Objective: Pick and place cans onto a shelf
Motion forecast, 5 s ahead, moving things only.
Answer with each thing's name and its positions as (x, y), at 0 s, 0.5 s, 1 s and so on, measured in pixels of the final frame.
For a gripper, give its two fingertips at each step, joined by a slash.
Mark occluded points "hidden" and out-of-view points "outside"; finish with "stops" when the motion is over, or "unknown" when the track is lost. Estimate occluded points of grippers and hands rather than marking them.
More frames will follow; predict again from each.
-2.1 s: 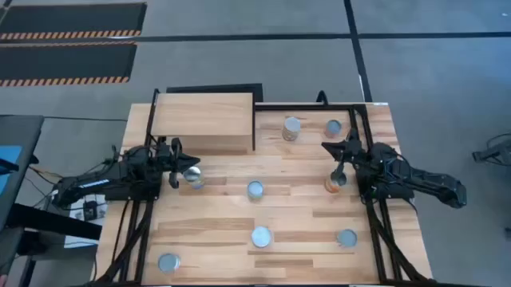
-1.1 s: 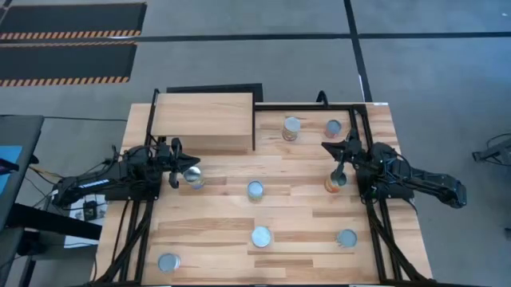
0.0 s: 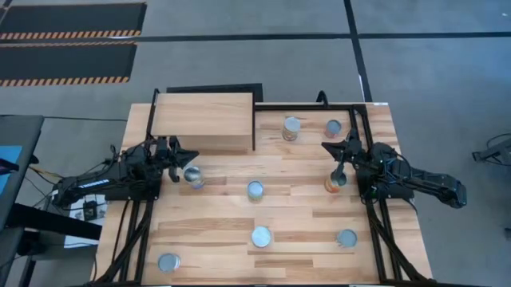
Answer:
yellow and blue can: (194, 178) (194, 178) (194, 178) (194, 178) (194, 178) (194, 178) (194, 178) hidden hidden hidden (208, 116)
robot's left gripper: (199, 153)/(199, 153) (199, 153)/(199, 153) (199, 158)/(199, 158) (206, 165)/(206, 165) (213, 177)/(213, 177) (195, 184)/(196, 187) (196, 180)/(198, 189) (193, 175)/(194, 182) (194, 174)/(194, 175) (200, 172)/(200, 172) (200, 126)/(200, 126)

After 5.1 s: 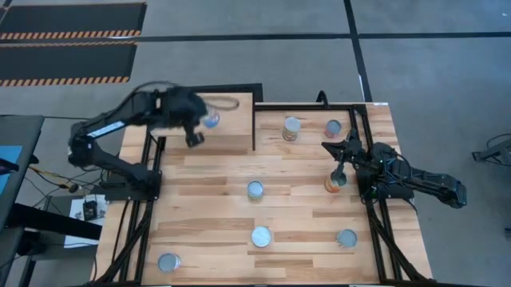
yellow and blue can: (208, 116) (198, 89) (195, 90) stops
robot's left gripper: (199, 115)/(199, 115) (195, 89)/(195, 89) (192, 89)/(192, 89) (192, 90)/(192, 90) (192, 91)/(192, 91) (191, 91)/(191, 91) (191, 91)/(191, 91) (191, 91)/(191, 92) (192, 91)/(192, 92) (195, 97)/(196, 97) (216, 119)/(216, 120)

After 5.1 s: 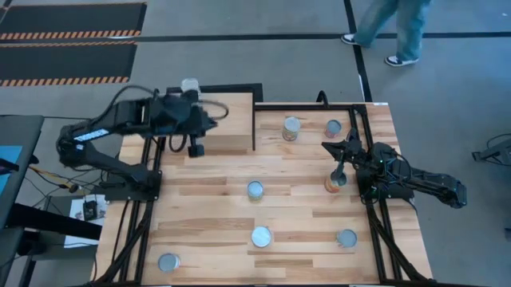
green label can: (255, 191) (255, 191) (255, 191) (255, 191) (248, 190) (240, 188) (219, 187) (200, 186) (195, 184) (194, 184) hidden
robot's left gripper: (217, 125)/(218, 125) (228, 156)/(228, 157) (242, 183)/(242, 184) (251, 191)/(250, 197) (251, 193)/(250, 197) (247, 194)/(247, 194) (218, 191)/(218, 191) (203, 189)/(203, 189) (197, 183)/(198, 185) (199, 183)/(201, 188) (197, 185)/(198, 194)

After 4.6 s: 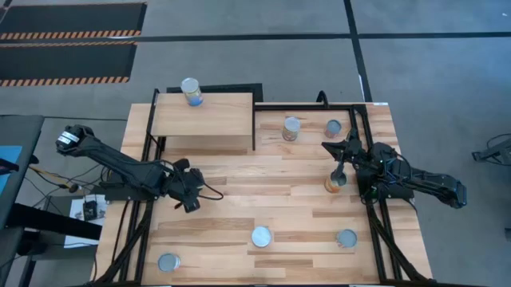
green label can: (194, 184) hidden hidden (194, 179) (200, 180) (218, 171) (200, 132) (173, 102) (169, 102) (170, 99) (172, 98)
robot's left gripper: (200, 183)/(202, 189) (197, 185)/(198, 194) (191, 182)/(192, 191) (191, 182)/(191, 188) (197, 186)/(197, 186) (223, 185)/(223, 185) (198, 134)/(198, 134) (171, 108)/(171, 108) (174, 102)/(174, 102) (175, 99)/(175, 99) (177, 97)/(178, 98)

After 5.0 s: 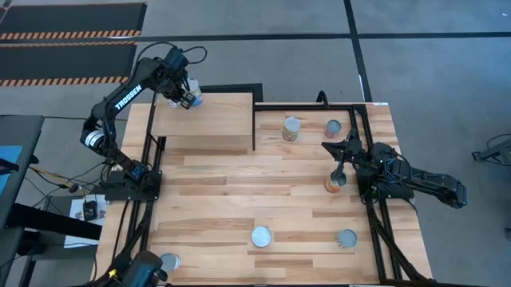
robot's left gripper: (177, 97)/(178, 98) (174, 97)/(177, 99) (168, 88)/(172, 90) (189, 108)/(189, 108) (202, 146)/(202, 146) (205, 158)/(205, 158) (207, 168)/(207, 168) stops
robot's right gripper: (321, 144)/(322, 143) (321, 144)/(322, 143) (321, 144)/(322, 143) (321, 144)/(322, 143) (321, 144)/(322, 143) (321, 144)/(322, 143) (322, 143)/(323, 141) (328, 132)/(329, 132) (340, 124)/(341, 123) (333, 123)/(339, 121) (327, 128)/(335, 125)

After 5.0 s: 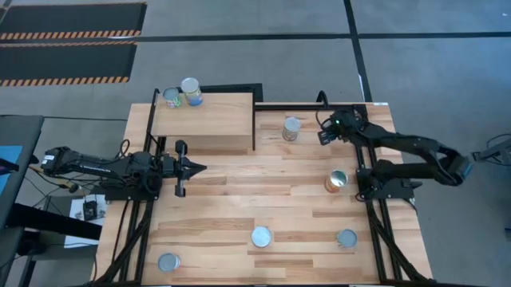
robot's left gripper: (207, 168)/(207, 168) (207, 169)/(207, 169) (208, 170)/(208, 170) (208, 170)/(208, 170) (208, 170)/(208, 170) (208, 171)/(208, 171) (209, 172)/(209, 172) (211, 174)/(211, 174) (220, 176)/(220, 176) (226, 180)/(226, 182) (230, 178)/(230, 184)
robot's right gripper: (327, 128)/(335, 125) (325, 128)/(328, 127) (314, 150)/(315, 149) (269, 180)/(269, 179) (237, 178)/(237, 176) (225, 181)/(226, 177) (229, 178)/(229, 174) (252, 184)/(252, 183) (270, 162)/(270, 162) stops

